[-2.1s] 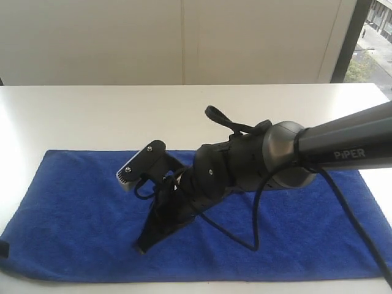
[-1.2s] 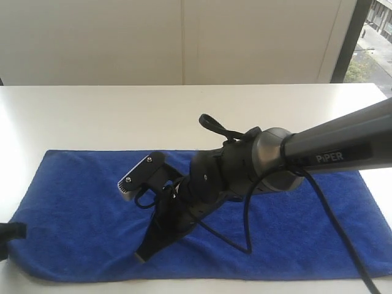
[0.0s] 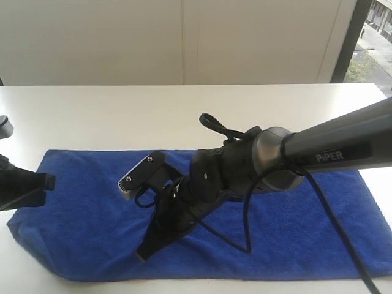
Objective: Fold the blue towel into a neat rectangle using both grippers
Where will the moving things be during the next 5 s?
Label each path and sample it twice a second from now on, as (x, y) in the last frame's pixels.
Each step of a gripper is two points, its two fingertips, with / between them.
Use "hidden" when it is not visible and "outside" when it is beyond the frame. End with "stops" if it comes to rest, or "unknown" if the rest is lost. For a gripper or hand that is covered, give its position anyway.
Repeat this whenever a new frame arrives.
robot's left gripper: (33, 161)/(36, 161) outside/(11, 197) outside/(23, 197) (18, 198)/(45, 187) (26, 194)/(36, 190) (30, 187)/(34, 185) (15, 218)/(19, 217) (11, 216)/(15, 215) outside outside outside/(2, 221)

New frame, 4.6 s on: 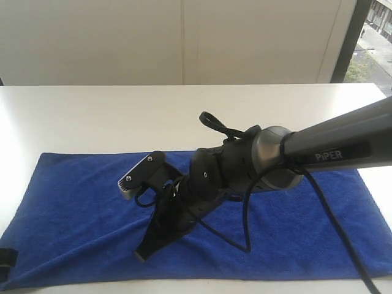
robot's left gripper: outside/(6, 229) outside outside outside outside (12, 132)/(14, 132) (32, 137)/(34, 136) (37, 135)/(39, 135) (33, 130)/(35, 130) (36, 126)/(38, 126) (7, 69)/(10, 69)
robot's right gripper: (158, 237)/(158, 237) (158, 237)/(158, 237) (158, 237)/(158, 237) (158, 237)/(158, 236) (158, 237)/(158, 236) (153, 211)/(154, 211) (162, 251)/(162, 251) (143, 272)/(143, 272) (143, 276)/(143, 276) (139, 265)/(139, 265) (306, 171)/(306, 171)

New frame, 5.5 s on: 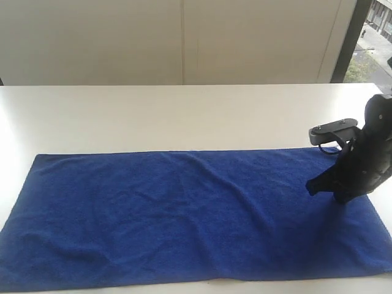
blue towel: (192, 221) (213, 218) (240, 219) (241, 219) (241, 219) (241, 219) (241, 219) (239, 219) (223, 219) (192, 219) (168, 219)
robot's right gripper: (340, 200)/(340, 200) (377, 202)/(377, 202) outside outside outside outside outside outside (351, 167)/(352, 167) (238, 147)/(239, 147) (139, 150)/(140, 149)

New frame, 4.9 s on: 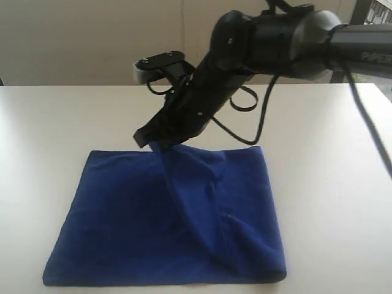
blue towel: (170, 219) (160, 219) (150, 219) (148, 219) (148, 219) (177, 212) (213, 212) (222, 220) (202, 229) (180, 231) (180, 231)
robot's right gripper: (157, 145)/(158, 145) (102, 156)/(103, 156) (92, 155)/(93, 154) (101, 152)/(123, 136) (192, 165)/(194, 163) (231, 178)/(232, 176) (281, 201)/(281, 200) (292, 261)/(292, 261) outside (171, 286)/(171, 286) (235, 168)/(235, 168)

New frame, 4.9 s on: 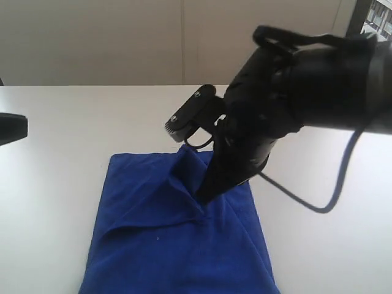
robot's left gripper: outside (120, 96)/(122, 98) (205, 149)/(224, 166) (204, 156)/(229, 160) (204, 160)/(229, 162) (208, 166)/(225, 167) (214, 154)/(218, 155) (173, 142)/(176, 143) (166, 120)/(169, 121) (145, 111)/(148, 113) (147, 122)/(150, 124)
robot's right gripper: (230, 173)/(230, 173) (240, 202)/(240, 202) (253, 249)/(253, 249) (237, 262)/(237, 262) (245, 279)/(245, 279) (244, 276)/(244, 276) (248, 280)/(248, 280) (248, 281)/(248, 281) (249, 284)/(249, 284) stops

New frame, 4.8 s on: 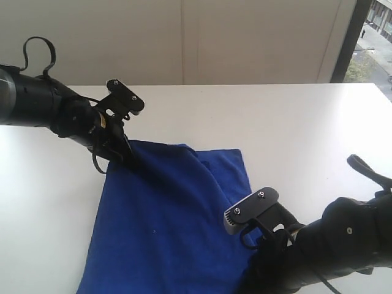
robot's left gripper: (146, 110)/(148, 112) (148, 124)/(150, 126) (137, 112)/(149, 123) (135, 91)/(154, 107) (123, 93)/(137, 104) (130, 72)/(150, 92) (136, 87)/(150, 96) (151, 124)/(153, 125) (144, 121)/(145, 122) (148, 125)/(150, 127) (168, 231)/(170, 233)
robot's right gripper: (249, 285)/(249, 285) (248, 285)/(249, 285) (249, 286)/(249, 286) (249, 286)/(249, 286) (249, 286)/(249, 286) (249, 286)/(249, 286) (249, 286)/(249, 286) (248, 286)/(248, 286) (248, 287)/(248, 287) (238, 256)/(238, 256) (246, 152)/(246, 152)

